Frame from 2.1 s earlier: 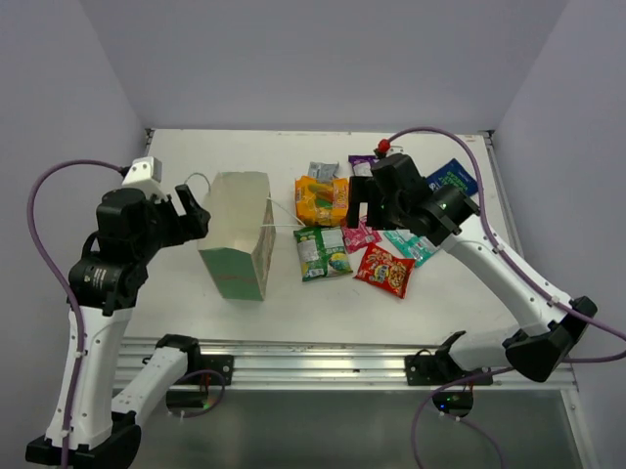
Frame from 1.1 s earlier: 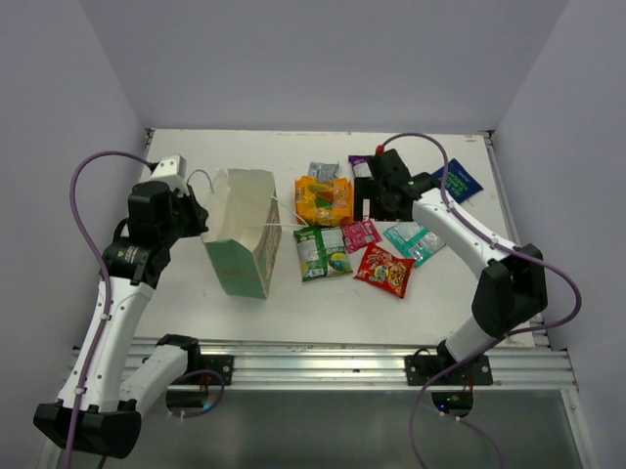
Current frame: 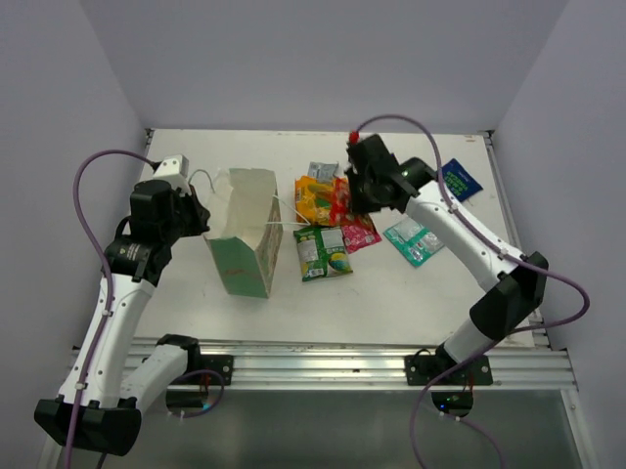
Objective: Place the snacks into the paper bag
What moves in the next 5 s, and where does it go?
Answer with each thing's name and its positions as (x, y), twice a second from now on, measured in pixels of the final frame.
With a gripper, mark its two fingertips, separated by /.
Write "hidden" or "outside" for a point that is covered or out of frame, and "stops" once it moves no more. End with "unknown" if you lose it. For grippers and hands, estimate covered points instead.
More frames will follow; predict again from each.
green paper bag: (243, 233) (245, 233) (247, 232) (247, 231) (243, 231) (242, 231) (240, 231) (234, 232) (229, 235) stops
red snack packet: (350, 207) (258, 191) (245, 229) (254, 236) (249, 236) (248, 236) (245, 236) (238, 236) (233, 239) stops
purple snack packet: hidden (373, 175) (373, 175) (373, 175) (376, 172) (324, 151) (266, 168) (242, 219) (232, 242) (230, 247) (230, 247)
robot's right gripper: (354, 210)/(358, 209) (248, 185)/(252, 184) (224, 217)/(251, 205) (350, 131)/(384, 133) (361, 178)/(387, 177) (369, 169)/(369, 169) (248, 163)/(248, 162) (228, 225)/(250, 216) (318, 148)/(353, 143) (398, 191)/(429, 194) (412, 185)/(440, 189)

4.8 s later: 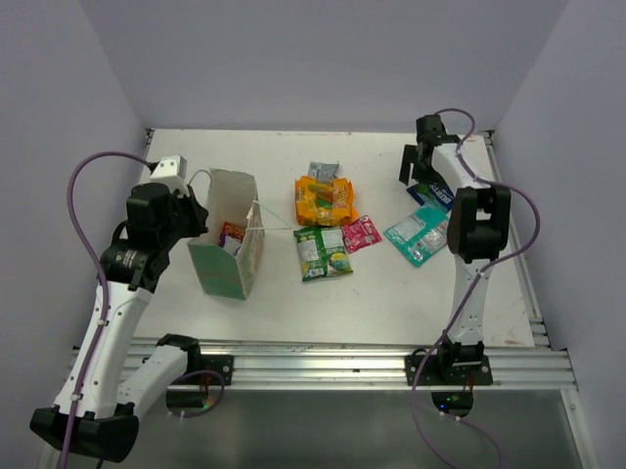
dark blue crisp packet: (445, 187) (447, 188) (427, 188) (299, 122) (243, 168) (224, 225) (224, 234) (224, 233) (223, 233) (223, 233) (220, 237)
green snack packet: (323, 253) (323, 253) (323, 253) (323, 253) (323, 253) (323, 253) (323, 253) (324, 249) (332, 223) (253, 137) (221, 201)
teal snack pouch: (423, 235) (423, 235) (419, 247) (413, 272) stops
robot's right gripper: (409, 185)/(438, 189) (423, 193)/(426, 193) (415, 203)/(415, 203) (308, 123)/(308, 123) (230, 165)/(230, 165) (217, 213)/(222, 212) (266, 199)/(295, 191) (320, 267)/(346, 260) (343, 248)/(344, 248) (267, 133)/(269, 132) (226, 229)/(232, 225)

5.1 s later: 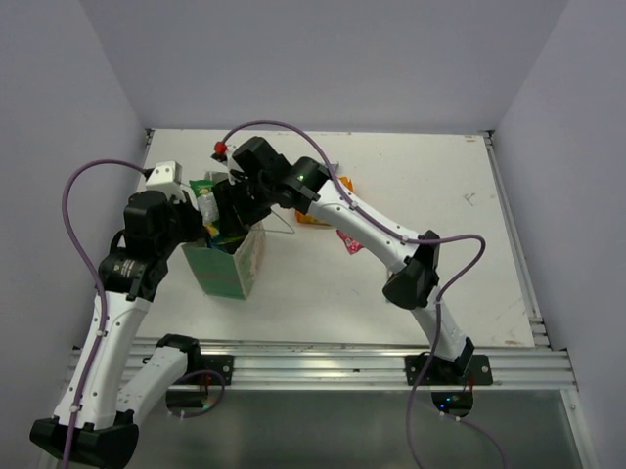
dark blue crisp packet: (219, 237) (215, 236) (212, 235) (212, 235) (212, 235) (212, 235) (212, 237) (210, 242) stops
green snack packet: (218, 212) (225, 224) (229, 233) (229, 233) (229, 233) (229, 233) (229, 233) hidden hidden hidden hidden
orange snack packet: (325, 201) (325, 201) (325, 202) (326, 204) (330, 185) (273, 164) (225, 184) (231, 216) stops
robot's right gripper: (222, 231)/(237, 223) (264, 181)/(294, 169) (308, 181)/(334, 177) (332, 191)/(332, 191) (327, 163)/(327, 163) (271, 138)/(271, 138) (214, 162)/(214, 162) (204, 205)/(219, 198) (310, 150)/(342, 143) (372, 271)/(399, 269) (397, 277)/(418, 280)

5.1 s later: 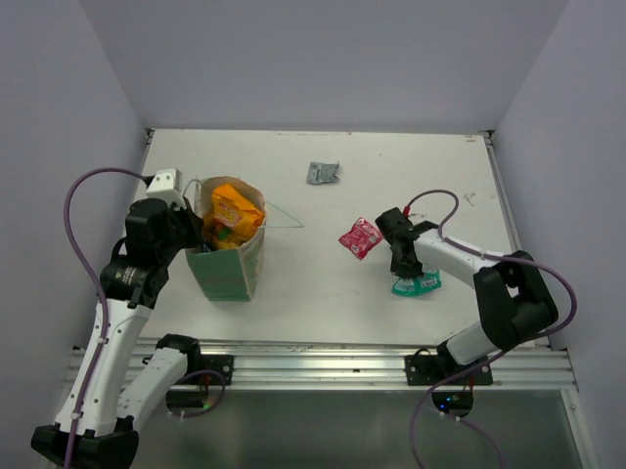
teal snack pouch: (415, 268) (365, 216) (234, 176) (216, 218) (218, 216) (217, 216) (215, 216) stops
small pink packet: (361, 238) (361, 238) (361, 238) (361, 238) (361, 238) (361, 238) (362, 239) (353, 228) (313, 195) (226, 220) (229, 226)
robot's left gripper: (202, 220)/(202, 220) (202, 220)/(202, 220) (200, 221)/(200, 221) (200, 223)/(200, 223) (197, 219)/(197, 219) (190, 218)/(190, 218) (185, 220)/(185, 220) stops
robot's right gripper: (406, 277)/(407, 277) (367, 212)/(367, 212) (208, 228)/(209, 228) (220, 240)/(220, 240) (223, 230)/(242, 219) (322, 183)/(348, 181) (340, 238)/(362, 236) (360, 236)/(361, 236) (307, 184)/(307, 184) (224, 231)/(228, 229) (241, 179)/(262, 171)

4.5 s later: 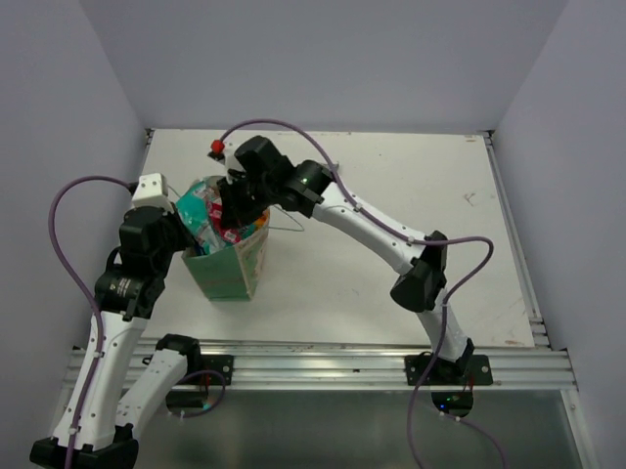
green paper bag: (226, 237) (226, 237) (227, 237) (228, 237) (228, 237) (228, 237) (229, 238) (228, 240) (228, 240) (234, 240) (263, 236)
orange snack packet: (237, 217) (238, 217) (239, 217) (240, 217) (240, 217) (240, 217) (241, 217) (241, 219) (241, 219) (248, 218) (276, 211)
teal snack pouch: (212, 217) (211, 216) (210, 215) (211, 214) (211, 214) (212, 214) (212, 215) (208, 220) (209, 220) (214, 217) (237, 212)
small pink packet: (226, 220) (228, 225) (231, 231) (231, 229) (231, 229) (231, 229) (231, 230) (230, 234) (230, 234) (236, 232) (259, 225)
small silver packet: (323, 173) (323, 173) (323, 173) (323, 173) (325, 172) (300, 169) (241, 166) (227, 213) (230, 215) (238, 214) (267, 210)
robot's left gripper: (182, 221)/(182, 221) (182, 222)/(182, 222) (182, 221)/(182, 221) (181, 219)/(181, 219) (182, 218)/(182, 218) (183, 218)/(183, 218) (184, 220)/(184, 220) (182, 226)/(182, 226) (182, 226)/(182, 226) (185, 225)/(185, 225) (209, 225)/(209, 225)
robot's right gripper: (223, 224)/(225, 223) (234, 189)/(255, 179) (308, 144)/(330, 144) (326, 164)/(346, 164) (334, 178)/(334, 178) (308, 150)/(308, 150) (256, 180)/(256, 180) (233, 213)/(249, 202) (252, 199)/(271, 187) (276, 215)/(277, 215) (306, 199)/(306, 199)

